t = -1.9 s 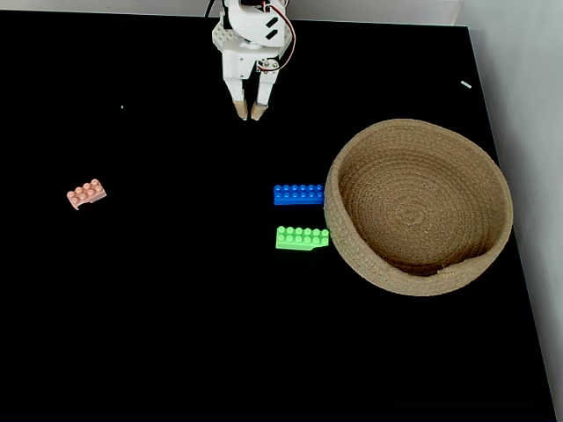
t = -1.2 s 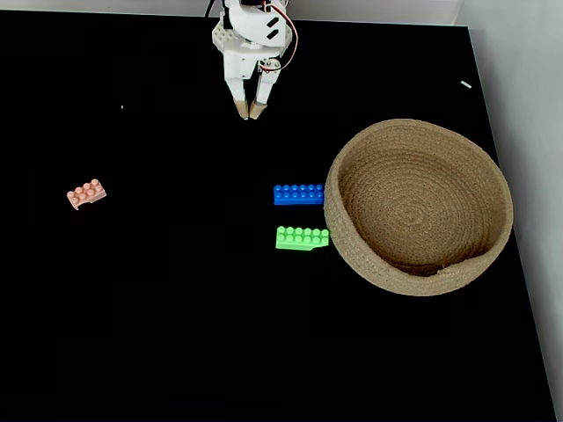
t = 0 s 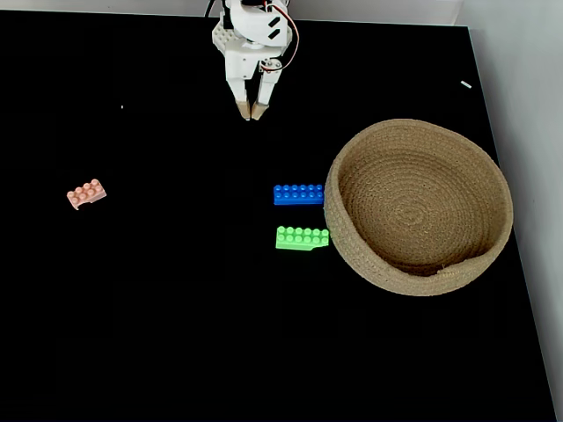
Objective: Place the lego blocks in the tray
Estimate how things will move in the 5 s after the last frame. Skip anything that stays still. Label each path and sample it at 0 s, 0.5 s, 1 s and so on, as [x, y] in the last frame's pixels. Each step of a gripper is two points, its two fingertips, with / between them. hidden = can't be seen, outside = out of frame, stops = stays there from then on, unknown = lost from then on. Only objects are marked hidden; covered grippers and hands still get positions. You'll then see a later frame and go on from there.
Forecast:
blue lego block: [299, 194] [299, 194] [299, 194] [299, 194] [299, 194] [299, 194] [299, 194] [298, 188] [300, 181] [304, 174] [402, 164]
white robot gripper: [248, 120]/[255, 120] [250, 134]/[267, 136] [260, 143]/[278, 158] [266, 159]/[281, 183] [271, 173]/[284, 203] [278, 180]/[288, 209] [284, 184]/[290, 214] [293, 181]/[297, 202] [294, 174]/[303, 192] [294, 165]/[310, 183] [390, 163]/[421, 168]

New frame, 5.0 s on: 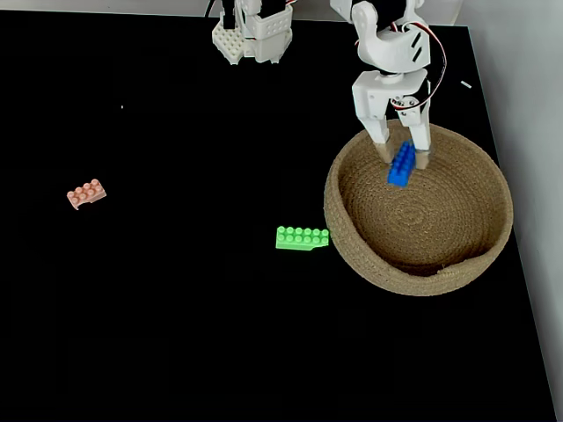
blue lego block: [402, 164] [371, 192] [359, 203] stops
green lego block: [302, 238] [302, 238] [302, 238] [302, 238] [302, 238] [302, 238] [302, 238] [301, 236] [299, 228] [302, 206] [407, 185]
white robot gripper: [390, 163]/[421, 168] [314, 186]/[344, 207] [268, 205]/[288, 239] [267, 214]/[277, 250] [275, 218]/[281, 253] [280, 221]/[284, 254] [283, 225]/[286, 256] [289, 228]/[292, 255] [293, 223]/[297, 244] [290, 200]/[304, 223] [396, 186]/[424, 195]

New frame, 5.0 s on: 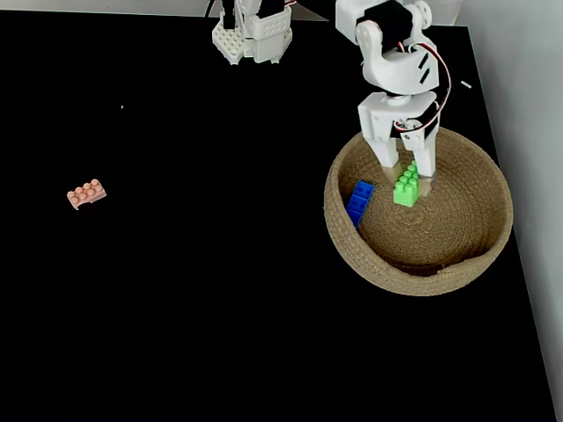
green lego block: [407, 185] [446, 257] stops
pink lego block: [86, 193] [86, 193] [86, 193] [86, 193] [86, 193] [86, 193] [86, 193] [85, 193] [85, 191] [103, 194] [249, 193]
white robot gripper: [396, 186]/[424, 195] [384, 194]/[445, 205] [224, 181]/[274, 205] [94, 155]/[144, 181] [67, 170]/[104, 201] [79, 180]/[115, 210] [78, 180]/[107, 209] [75, 181]/[96, 207] [74, 190]/[86, 208] [92, 193]/[105, 213] [237, 200]/[259, 207]

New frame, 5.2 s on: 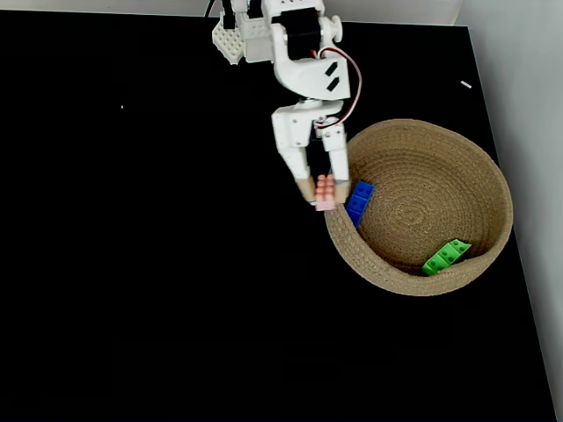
pink lego block: [325, 193] [395, 191] [443, 233] stops
white robot gripper: [313, 203]/[340, 203] [376, 181]/[421, 168] [267, 170]/[277, 168] [259, 152]/[267, 150] [257, 132]/[264, 130] [256, 120]/[263, 118] stops

